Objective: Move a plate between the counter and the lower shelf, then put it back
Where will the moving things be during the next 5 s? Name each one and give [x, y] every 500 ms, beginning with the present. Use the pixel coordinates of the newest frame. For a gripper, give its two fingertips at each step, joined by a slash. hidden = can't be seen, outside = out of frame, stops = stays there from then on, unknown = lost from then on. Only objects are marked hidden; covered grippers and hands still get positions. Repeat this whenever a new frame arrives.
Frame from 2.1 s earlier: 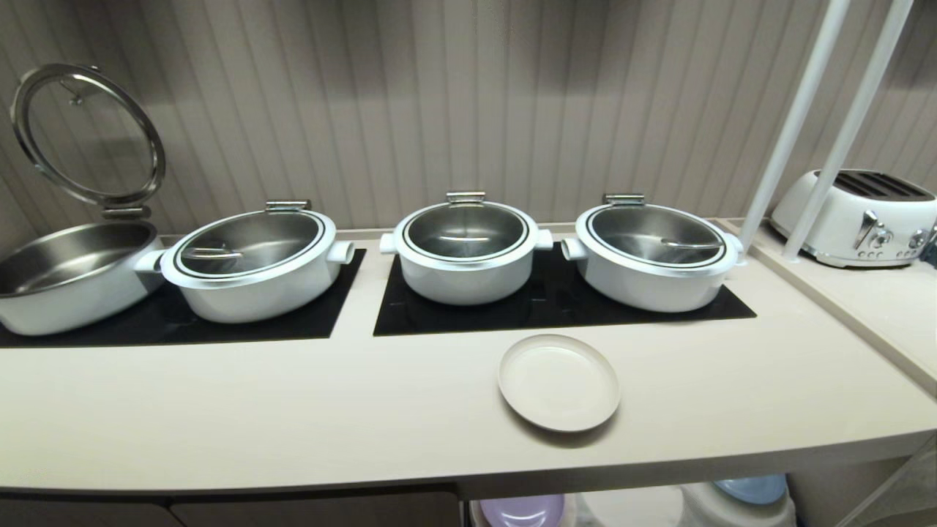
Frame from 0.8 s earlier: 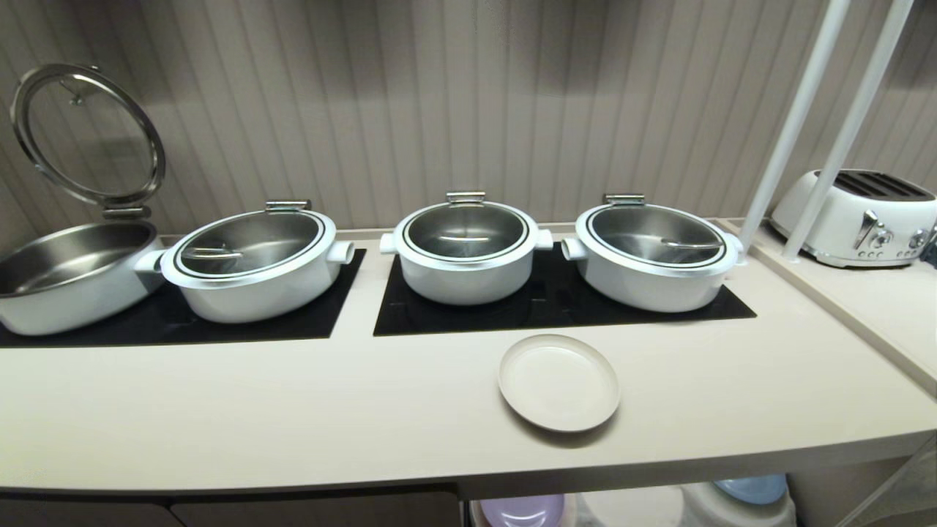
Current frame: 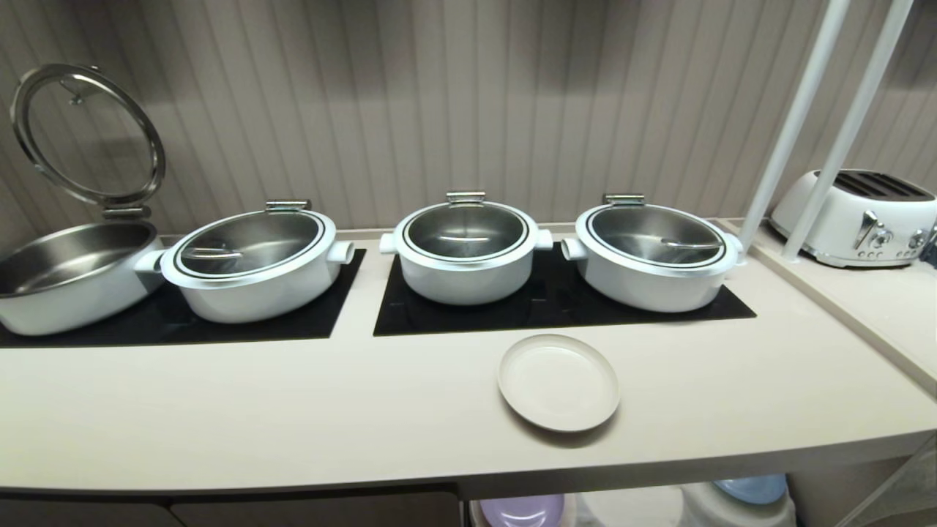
robot's right gripper: outside outside [842, 362]/[844, 362] [739, 399]/[742, 400] [659, 366]/[662, 366] [642, 362]/[644, 362] [636, 380]/[638, 380] [624, 383]/[649, 385] [612, 385]/[660, 389] [595, 382]/[649, 386] [587, 385]/[642, 387]

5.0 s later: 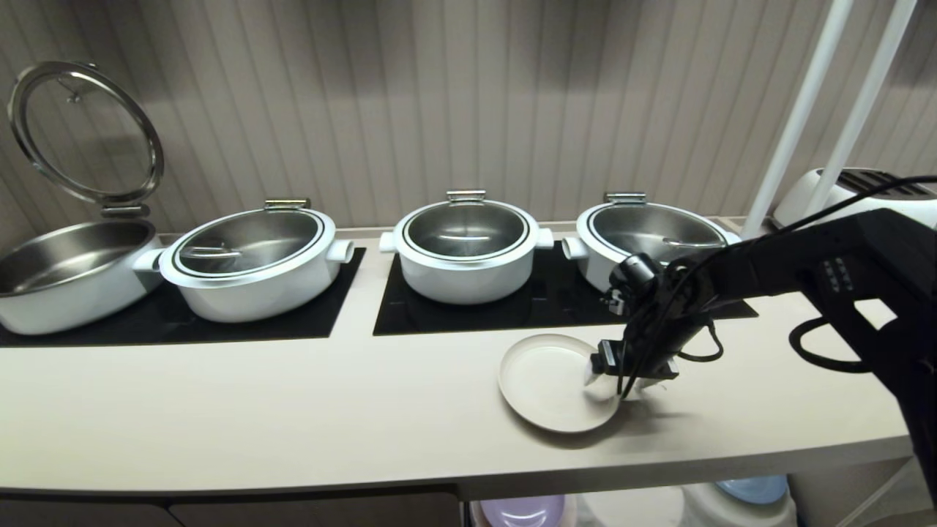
beige plate: [559, 384] [559, 384] [560, 388] [562, 399] [568, 395] [575, 392] [580, 384] [597, 388] [621, 417] [648, 464] [662, 506]
robot's right gripper: [587, 385]/[642, 387] [585, 389]/[640, 390] [603, 391]/[625, 391] [623, 395]/[625, 395] [643, 401]/[645, 402] [646, 390]/[648, 390] [643, 379]/[645, 380] [667, 385]/[669, 385] [693, 406]/[695, 406] [728, 457]/[730, 457] [761, 516]/[764, 516]

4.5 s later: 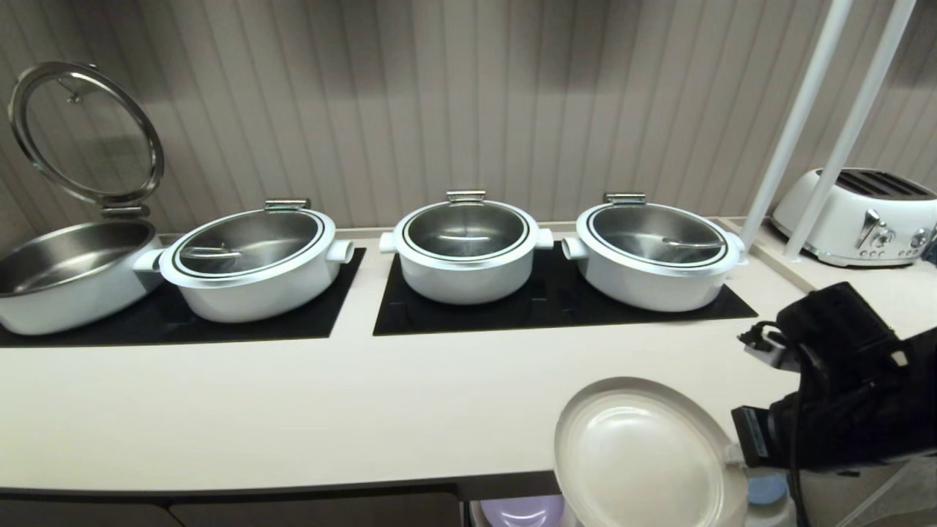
beige plate: [650, 467] [663, 509] [678, 525] [688, 526] stops
robot's right gripper: [731, 461]/[733, 462] [761, 519]/[763, 519] outside outside outside outside outside outside outside stops

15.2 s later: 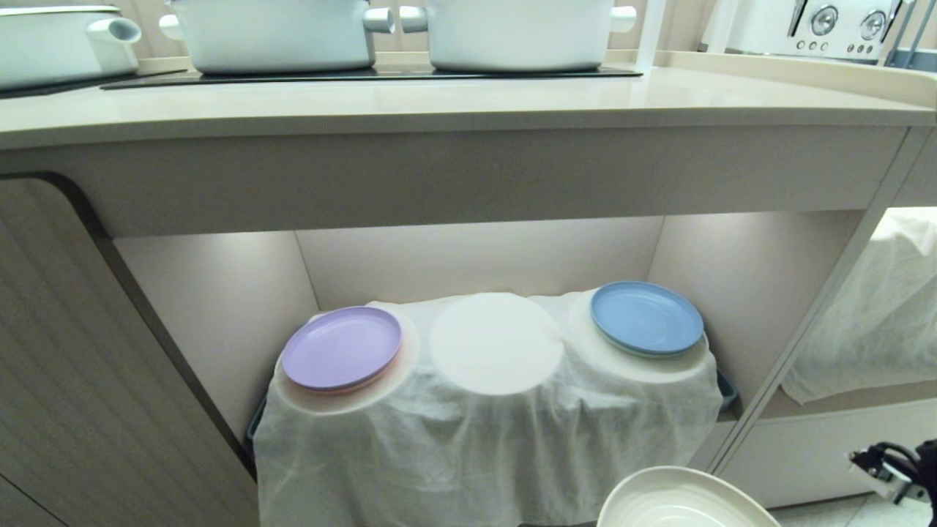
beige plate: [697, 526] [695, 525] [684, 520] [645, 480] [588, 454] [551, 413] [538, 379] [527, 352] [521, 339] [513, 341] [506, 341]
robot's right gripper: outside outside outside [727, 498]/[729, 498] [660, 459]/[662, 460] [617, 429]/[619, 430] [602, 400]/[603, 401] [585, 372]/[587, 373] [577, 363]/[579, 364] [563, 358]/[564, 359] [559, 364]/[561, 365]

